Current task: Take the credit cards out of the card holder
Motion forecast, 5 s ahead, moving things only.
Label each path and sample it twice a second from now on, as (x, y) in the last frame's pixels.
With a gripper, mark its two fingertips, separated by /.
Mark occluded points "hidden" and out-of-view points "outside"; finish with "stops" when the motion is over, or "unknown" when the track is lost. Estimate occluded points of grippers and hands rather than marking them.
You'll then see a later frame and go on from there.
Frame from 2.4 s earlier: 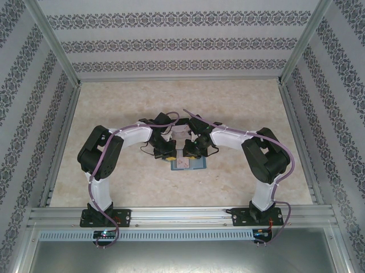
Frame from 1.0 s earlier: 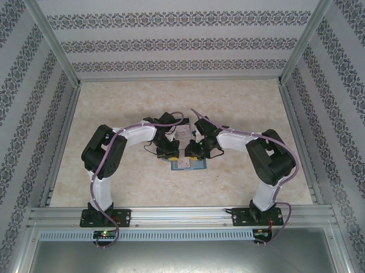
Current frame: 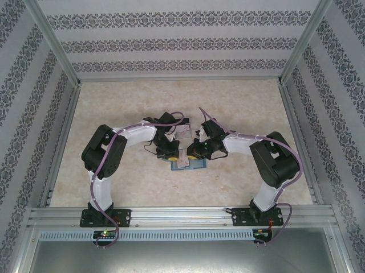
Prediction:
pale pink patterned card: (182, 158) (186, 157) (189, 156) (192, 155) (195, 149) (198, 142) (189, 134) (180, 126) (180, 127) (181, 129) (181, 130)
robot's left gripper: (177, 160)/(177, 160) (177, 160)/(177, 160) (176, 159)/(176, 159) (175, 158)/(175, 158) (172, 154)/(173, 154) (164, 155)/(164, 155) (162, 156)/(162, 156) stops
robot's right gripper: (186, 155)/(187, 156) (190, 155)/(191, 155) (195, 154)/(195, 155) (195, 152)/(195, 152) (197, 146)/(197, 146) (198, 140)/(198, 140) (190, 129)/(190, 128) (183, 124)/(183, 124) (182, 127)/(182, 126) (182, 129)/(182, 129) (181, 131)/(181, 130)

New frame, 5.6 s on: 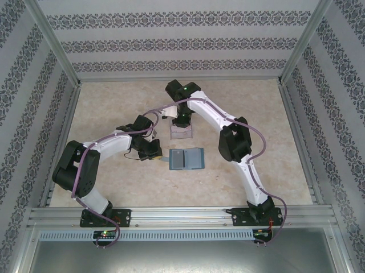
robot's left gripper: (161, 156)/(161, 156) (163, 152)/(163, 152) (168, 154)/(168, 154) (171, 157)/(171, 157) stops
robot's right gripper: (182, 125)/(183, 122) (182, 119)/(183, 118) (181, 133)/(181, 133) (177, 147)/(177, 147) (174, 154)/(175, 154) (173, 155)/(173, 156) (173, 155)/(173, 156) (173, 156)/(173, 156) (173, 157)/(173, 157) (174, 158)/(174, 158) (174, 157)/(177, 158)

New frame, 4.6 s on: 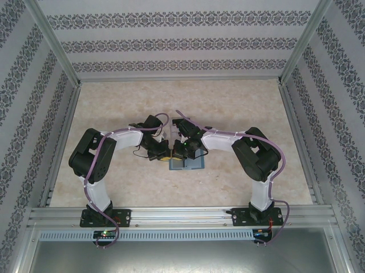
robot's left gripper: (170, 158)/(170, 158) (170, 158)/(170, 158) (170, 158)/(170, 158) (170, 158)/(170, 158) (170, 158)/(170, 158) (170, 157)/(170, 157) (176, 155)/(176, 155) (181, 156)/(181, 156) stops
robot's right gripper: (174, 158)/(174, 158) (174, 156)/(178, 158) (177, 156)/(183, 157) (182, 157)/(189, 157) (184, 157)/(195, 157) (184, 156)/(194, 156) (186, 156)/(195, 156) (188, 152)/(197, 153) (191, 153)/(193, 154) (185, 155)/(186, 156) (193, 150)/(195, 150)

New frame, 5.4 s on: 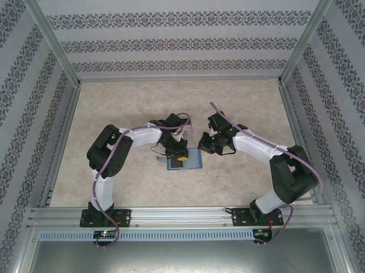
robot's left gripper: (187, 159)/(187, 159) (189, 160)/(189, 160) (190, 160)/(190, 160) (190, 153)/(190, 153) (176, 158)/(176, 158) stops
robot's right gripper: (200, 148)/(201, 149) (201, 149)/(202, 150) (201, 150)/(203, 151) (198, 148)/(201, 150) (184, 150)/(186, 151) (179, 154)/(183, 156) (178, 155)/(182, 156) (180, 156)/(184, 157) stops

